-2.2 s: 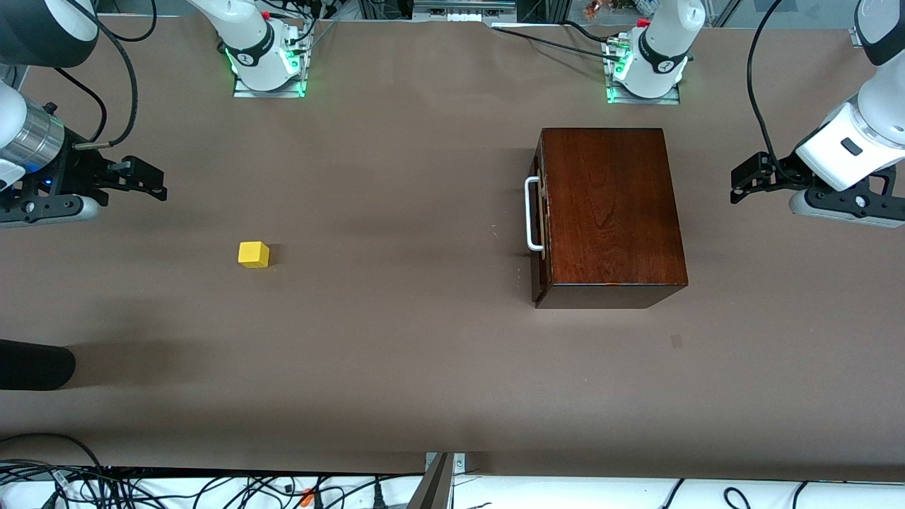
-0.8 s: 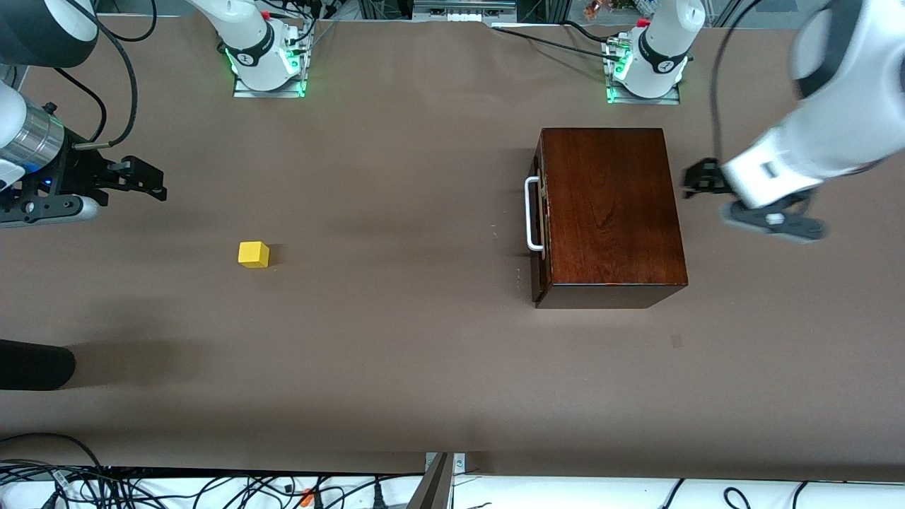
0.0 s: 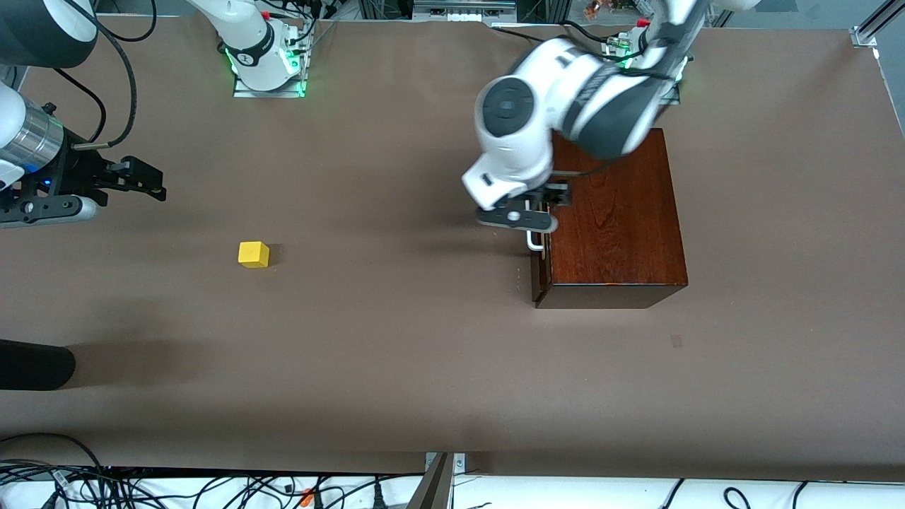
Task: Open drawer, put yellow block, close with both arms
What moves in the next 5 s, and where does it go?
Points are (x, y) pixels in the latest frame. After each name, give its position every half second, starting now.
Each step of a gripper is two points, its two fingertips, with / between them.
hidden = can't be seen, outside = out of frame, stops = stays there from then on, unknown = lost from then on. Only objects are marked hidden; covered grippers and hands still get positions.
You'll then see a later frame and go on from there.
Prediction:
wooden drawer with white handle: (595, 213) (595, 213) (595, 213) (595, 213) (595, 213) (586, 213) (572, 213) (562, 213) stops
robot's left gripper: (508, 199)/(553, 204) (492, 211)/(531, 213) (495, 222)/(532, 222) (497, 227)/(534, 224) (490, 228)/(528, 224) (475, 228)/(513, 224) (457, 226)/(496, 224) (447, 224)/(487, 222) (446, 224)/(486, 222) (443, 220)/(483, 219) (448, 211)/(489, 211)

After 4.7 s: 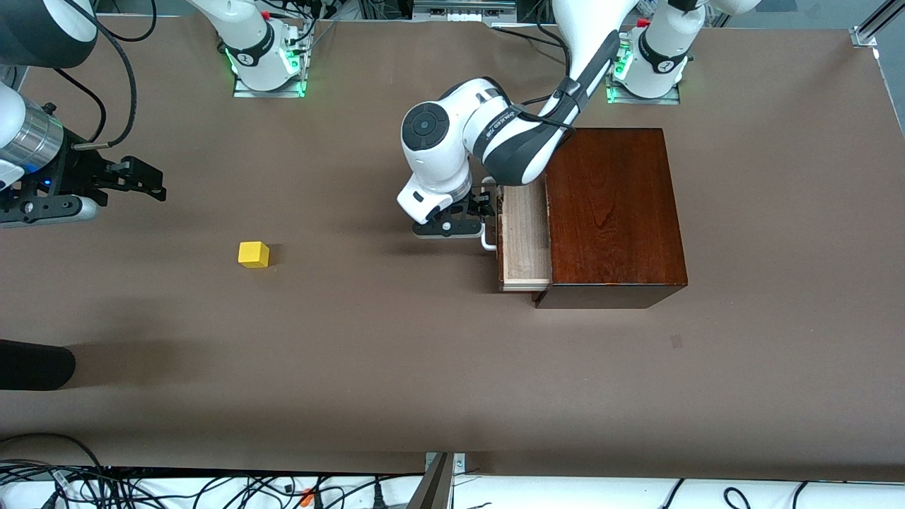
yellow block: (253, 255) (253, 255) (253, 255) (253, 255) (253, 255) (253, 255) (253, 255) (253, 255) (252, 257) (337, 232) (422, 207)
robot's left gripper: (441, 219)/(481, 218) (459, 205)/(502, 207) (551, 211)/(604, 223) (672, 207)/(731, 227) (686, 215)/(741, 229) (705, 196)/(760, 202) (716, 186)/(773, 191) stops
robot's right gripper: (107, 200)/(161, 196) (107, 200)/(161, 196) (107, 200)/(161, 196) (126, 214)/(178, 209) (172, 245)/(218, 240) (213, 258)/(252, 254) (224, 259)/(260, 256) (234, 260)/(261, 258) (238, 263)/(259, 261) (279, 261)/(302, 252) (398, 223)/(416, 204)

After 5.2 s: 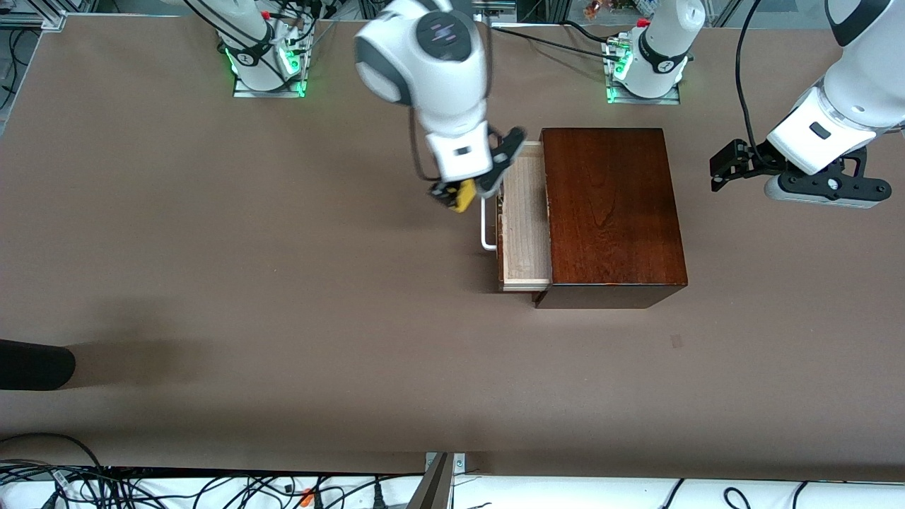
yellow block: (461, 195) (483, 188) (506, 181) (523, 177) (521, 185) (519, 191) stops
robot's left gripper: (715, 186)/(772, 192) (714, 186)/(771, 192) (714, 186)/(771, 192) (714, 187)/(771, 193) (714, 187)/(771, 193) (712, 186)/(769, 193) (712, 186)/(769, 193) (712, 186)/(769, 193) (712, 186)/(769, 193) (702, 186)/(758, 194) (576, 179)/(622, 202)
robot's right gripper: (453, 205)/(467, 184) (498, 189)/(508, 168) (516, 172)/(523, 153) (528, 188)/(533, 169) (527, 194)/(530, 175) (524, 199)/(526, 179) (524, 201)/(525, 182) (517, 209)/(520, 176) (469, 206)/(488, 166) (297, 232)/(341, 191) (175, 231)/(228, 202)

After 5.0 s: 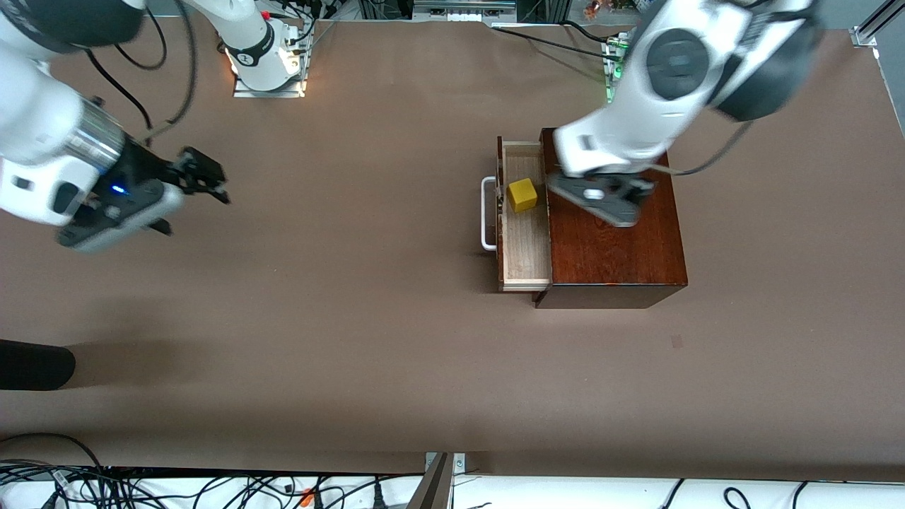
wooden drawer with white handle: (559, 213) (559, 213) (559, 213) (559, 213) (578, 213) (594, 213) stops
robot's left gripper: (576, 179)/(622, 202) (446, 164)/(467, 200) (443, 198)/(443, 227) (472, 221)/(472, 222) (493, 224)/(493, 224) (523, 230)/(523, 230) (517, 228)/(518, 242) (563, 203)/(587, 246) (664, 210)/(717, 240) (721, 196)/(783, 196) (740, 180)/(801, 180)
robot's right gripper: (175, 231)/(228, 202) (130, 187)/(182, 176) (119, 187)/(172, 181) (106, 187)/(159, 183) stops

